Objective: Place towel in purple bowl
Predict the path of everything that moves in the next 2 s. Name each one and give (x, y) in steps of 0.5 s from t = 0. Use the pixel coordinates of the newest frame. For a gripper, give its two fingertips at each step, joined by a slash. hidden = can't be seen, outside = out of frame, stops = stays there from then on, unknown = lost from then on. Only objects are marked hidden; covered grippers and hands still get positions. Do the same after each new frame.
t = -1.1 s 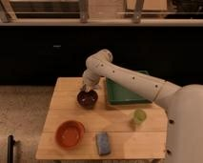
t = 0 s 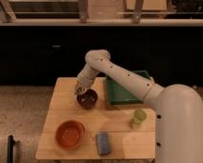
small gray towel: (79, 91) (81, 93) (82, 96) (84, 97) (85, 98)
robot's right gripper: (77, 92)/(76, 91) (79, 94)/(78, 93) (82, 96)/(80, 95) (86, 99)/(74, 92) (89, 100)/(71, 90)

